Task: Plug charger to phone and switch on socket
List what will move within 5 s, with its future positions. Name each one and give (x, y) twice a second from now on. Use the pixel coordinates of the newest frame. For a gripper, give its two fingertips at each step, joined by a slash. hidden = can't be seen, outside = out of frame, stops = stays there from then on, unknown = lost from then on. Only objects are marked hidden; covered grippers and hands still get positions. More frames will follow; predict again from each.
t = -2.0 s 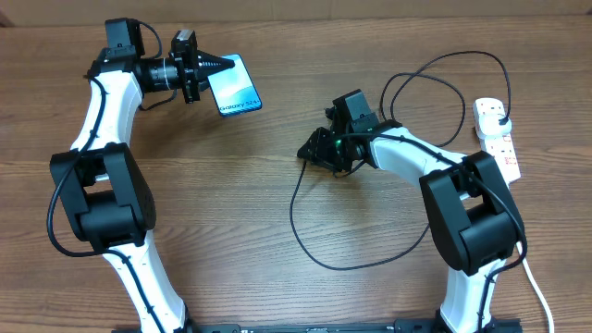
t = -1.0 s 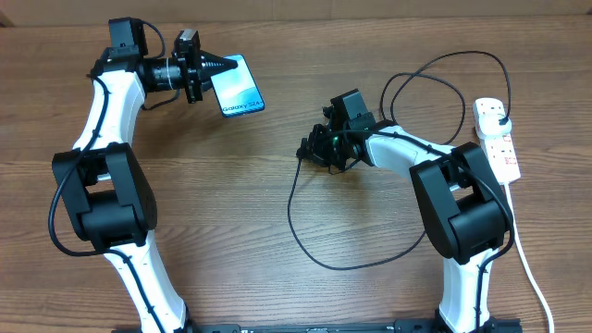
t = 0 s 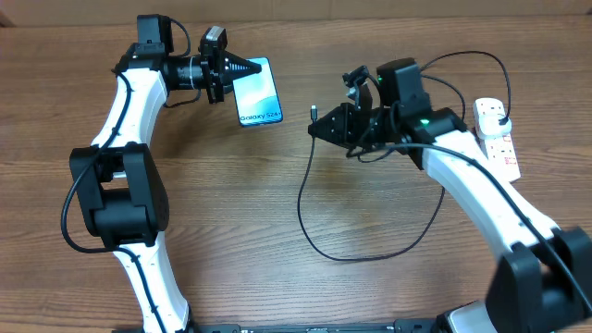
Galaxy smartphone: (256, 92) (260, 92) (270, 94) (272, 95) (277, 96) (282, 97) stops
robot's left gripper: (259, 69)/(259, 68) (268, 70)/(268, 69) (275, 70)/(275, 70) (279, 71)/(279, 70) (281, 71)/(281, 71) (289, 74)/(289, 74) stops
robot's right gripper: (314, 131)/(314, 131) (316, 144)/(316, 144) (296, 163)/(296, 163) (282, 167)/(282, 167) (282, 159)/(282, 159) stops

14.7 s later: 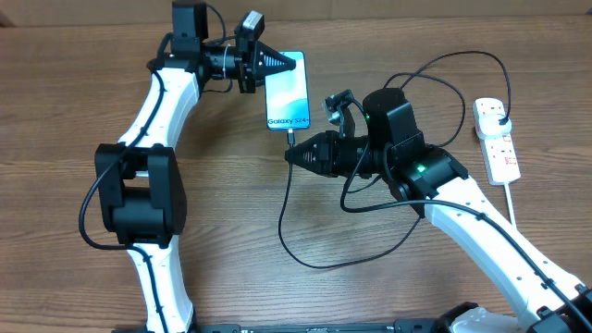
Galaxy smartphone: (287, 91) (288, 91) (289, 91) (291, 92) (294, 92) (294, 93) (288, 110) (282, 128) (276, 141) (271, 153) (267, 161)
black charger cable: (399, 155) (399, 155) (399, 155) (399, 154) (400, 154) (400, 154) (398, 161) (396, 168) (395, 172) (394, 176) (393, 178)
robot's left gripper: (295, 65)/(295, 65) (296, 65)/(296, 65) (297, 66)/(297, 65) (297, 66)/(297, 65) (303, 68)/(303, 67) (303, 67)/(303, 67) (304, 68)/(304, 68) (290, 96)/(290, 96) (271, 123)/(272, 123) (272, 137)/(273, 137) (268, 140)/(275, 137)
robot's right gripper: (290, 156)/(290, 156) (290, 156)/(290, 156) (290, 156)/(290, 156) (291, 154)/(291, 154) (292, 154)/(292, 154) (294, 153)/(294, 153) (295, 151)/(305, 154) (323, 148)/(338, 155) (333, 152)/(352, 161) (335, 155)/(355, 164) (335, 156)/(356, 165)

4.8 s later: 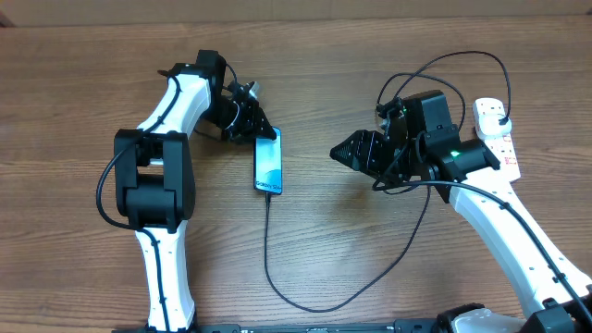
robot's left gripper: (269, 140)/(276, 136) (260, 145)/(272, 140) (249, 147)/(268, 142) (230, 132)/(251, 127) (198, 59)/(238, 56) (195, 64)/(242, 60) stops
robot's right gripper: (334, 155)/(355, 164) (335, 156)/(356, 166) (335, 157)/(356, 166) (361, 165)/(373, 171) (455, 136)/(455, 136) (551, 134)/(551, 134) (535, 146)/(535, 146) (515, 140)/(515, 140) (510, 141)/(510, 141) (510, 138)/(510, 138) (508, 136)/(508, 136)

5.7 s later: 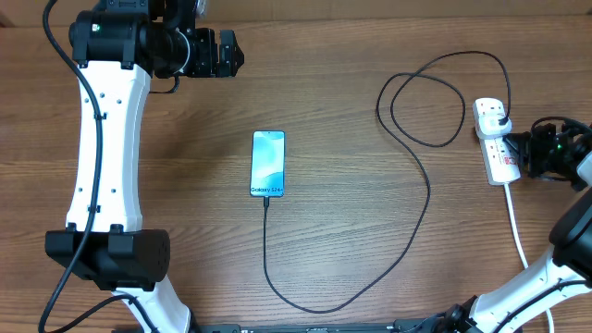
robot's right gripper: (504, 139)/(504, 139) (511, 144)/(511, 144) (558, 114)/(558, 114) (477, 132)/(481, 134) (464, 154)/(506, 173) (465, 142)/(511, 155) (432, 152)/(485, 144) (415, 185)/(463, 176) (411, 190)/(457, 182) stops

